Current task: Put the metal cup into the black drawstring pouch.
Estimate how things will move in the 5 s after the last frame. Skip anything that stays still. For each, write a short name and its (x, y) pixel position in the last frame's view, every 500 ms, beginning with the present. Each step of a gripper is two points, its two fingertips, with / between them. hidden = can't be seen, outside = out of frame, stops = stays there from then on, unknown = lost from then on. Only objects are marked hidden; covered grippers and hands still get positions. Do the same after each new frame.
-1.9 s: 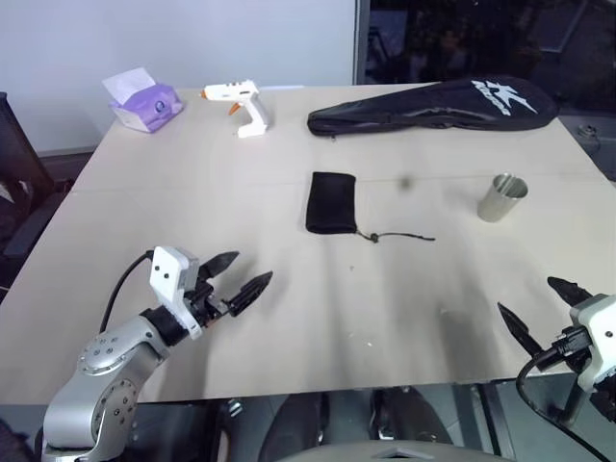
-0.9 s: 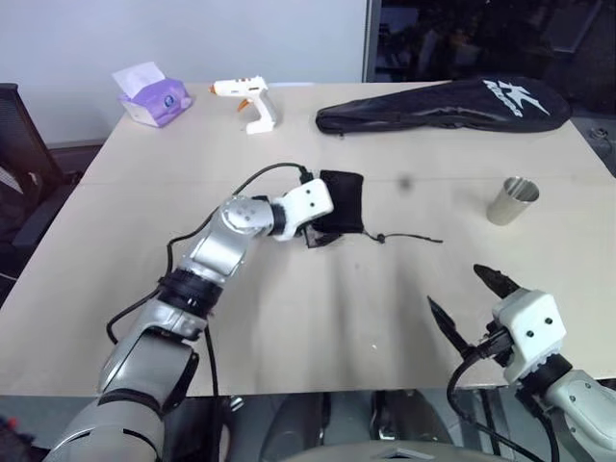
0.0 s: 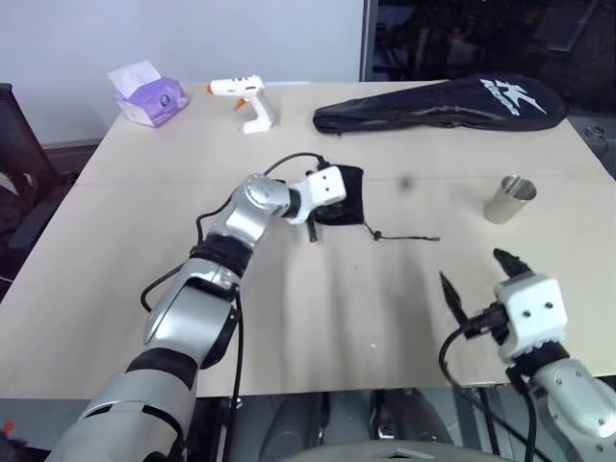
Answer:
black drawstring pouch: (340, 195) (346, 191) (349, 191) (351, 191) (362, 192) (366, 195) (356, 198) (346, 201) (344, 202) (344, 199) (345, 194)
metal cup: (509, 199) (507, 198) (471, 191) (435, 185) (415, 191) (411, 201) (404, 207) (396, 212) (397, 213) (397, 202) (393, 196)
left gripper: (347, 213)/(345, 206) (363, 196)/(361, 191) (366, 194)/(365, 189) (370, 192)/(369, 187) (382, 192)/(381, 186) (386, 195)/(386, 188) (376, 199)/(375, 192) (365, 202)/(364, 197) (364, 204)/(363, 198) (364, 200)/(363, 194) (367, 195)/(366, 189)
right gripper: (440, 270)/(494, 249) (501, 209)/(523, 188) (471, 197)/(487, 182) (441, 185)/(450, 177) (423, 186)/(431, 183) (416, 198)/(425, 195) (404, 210)/(415, 205) (392, 223)/(405, 215) (383, 226)/(401, 218) (392, 213)/(406, 205) (385, 203)/(398, 198)

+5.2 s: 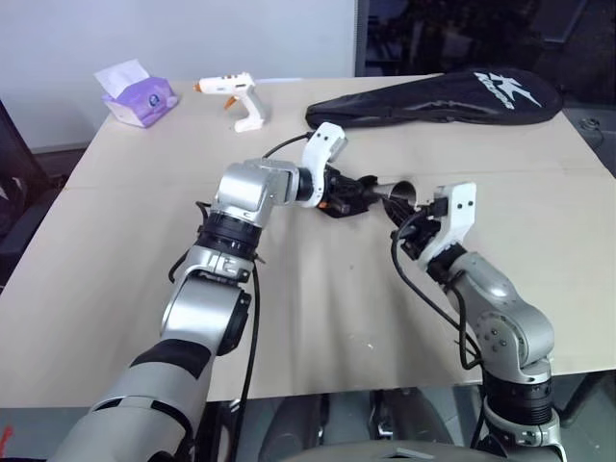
black drawstring pouch: (346, 193) (342, 192) (341, 199) (343, 196) (350, 187) (352, 177) (349, 171) (346, 166) (349, 172) (354, 181) (358, 190)
metal cup: (392, 193) (380, 209) (387, 219) (391, 202) (389, 194) (382, 206) (373, 199) (363, 192) hidden hidden hidden
left gripper: (369, 193)/(368, 187) (370, 203)/(369, 197) (361, 205)/(360, 199) (364, 199)/(363, 193) (375, 188)/(374, 182) (379, 185)/(378, 179) (378, 185)/(377, 180) (377, 186)/(376, 180) (380, 193)/(379, 187) (381, 198)/(380, 192) (382, 203)/(381, 197)
right gripper: (382, 198)/(396, 195) (383, 213)/(394, 207) (372, 226)/(391, 223) (382, 212)/(398, 208) (380, 205)/(396, 201) (372, 215)/(387, 211) (362, 208)/(376, 202) (352, 200)/(365, 193) stops

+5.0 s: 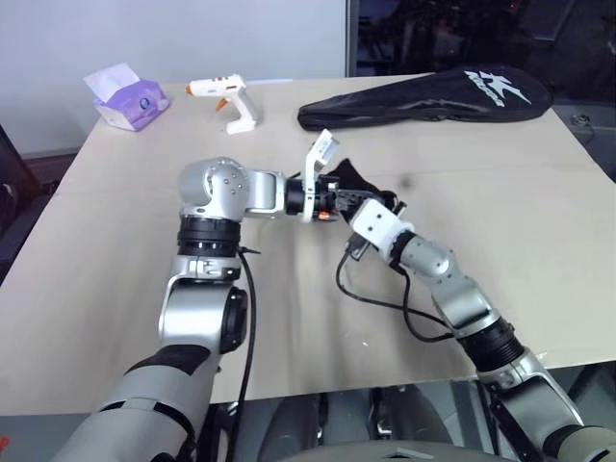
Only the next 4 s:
black drawstring pouch: (358, 190) (354, 194) (349, 192) (347, 194) (364, 205) (376, 214) (368, 213) (353, 203) (346, 201)
left gripper: (382, 203)/(381, 197) (374, 195)/(373, 189) (366, 187)/(365, 181) (361, 182)/(360, 176) (401, 188)/(399, 181) (428, 200)/(425, 192) (409, 226)/(402, 215) (384, 230)/(370, 213) (317, 232)/(293, 212)
right gripper: (353, 204)/(365, 197) (368, 206)/(378, 200) (387, 205)/(394, 201) (409, 199)/(414, 195) (427, 183)/(432, 179) (458, 166)/(462, 161) (520, 156)/(523, 151) (511, 211)/(524, 203) (496, 299)/(547, 277)

